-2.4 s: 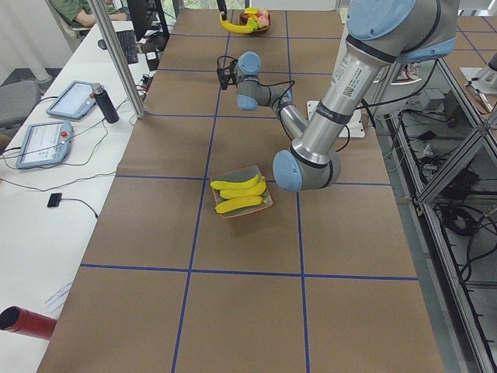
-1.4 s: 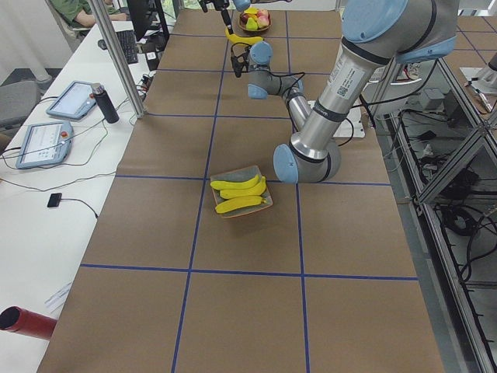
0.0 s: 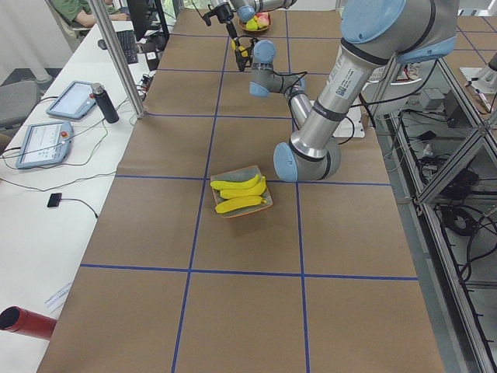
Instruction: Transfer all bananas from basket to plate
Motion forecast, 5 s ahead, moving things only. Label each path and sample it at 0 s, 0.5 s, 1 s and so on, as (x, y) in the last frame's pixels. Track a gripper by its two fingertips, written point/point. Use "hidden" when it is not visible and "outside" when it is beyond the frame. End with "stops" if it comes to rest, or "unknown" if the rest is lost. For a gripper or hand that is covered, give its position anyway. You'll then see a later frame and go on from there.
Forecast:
curved yellow banana: (248, 51) (250, 50) (250, 50) (249, 49) (249, 49) (249, 49) (249, 48) (248, 49) (246, 54) (240, 68) (235, 83)
robot's left gripper: (258, 68)/(253, 49) (259, 65)/(255, 45) (262, 62)/(257, 43) (259, 61)/(255, 42) (256, 61)/(252, 43) (255, 59)/(252, 44) (254, 56)/(252, 48) (253, 56)/(252, 48) (252, 61)/(251, 53) (247, 76)/(245, 68) (236, 94)/(235, 86)
robot's right gripper: (239, 46)/(239, 48) (241, 48)/(241, 49) (241, 48)/(240, 49) (241, 47)/(240, 49) (240, 47)/(240, 48) (240, 47)/(240, 48) (240, 47)/(240, 48) (238, 42)/(237, 45) (228, 34)/(228, 37) (215, 32)/(216, 29) (219, 34)/(220, 27)

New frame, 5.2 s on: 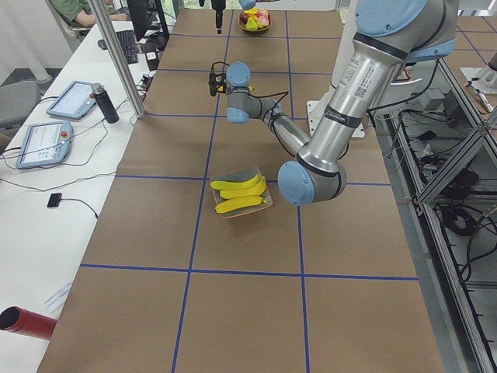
curved yellow banana: (233, 88) (227, 114) (230, 136) (234, 157) (237, 175) (237, 184) stops
robot's left gripper: (231, 100)/(231, 91) (226, 125)/(229, 117) (229, 138)/(234, 131) (232, 165)/(238, 160) (229, 185)/(236, 180) (229, 191)/(235, 187) (232, 191)/(238, 186) (231, 192)/(238, 188) (228, 192)/(242, 184) (228, 188)/(244, 178) (218, 176)/(234, 164)

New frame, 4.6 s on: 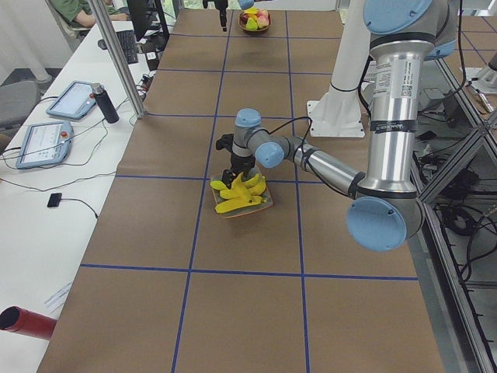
robot's left gripper: (229, 188)/(244, 177) (214, 172)/(230, 161) (196, 170)/(211, 155) (186, 194)/(200, 175) (192, 222)/(206, 200) (213, 255)/(223, 230) (218, 259)/(226, 232) (213, 264)/(220, 237) (211, 269)/(218, 241) stops
robot's right gripper: (226, 31)/(226, 23) (225, 28)/(224, 19) (226, 18)/(225, 10) (234, 5)/outside (244, 0)/outside (247, 1)/outside (243, 0)/outside (240, 2)/outside stops

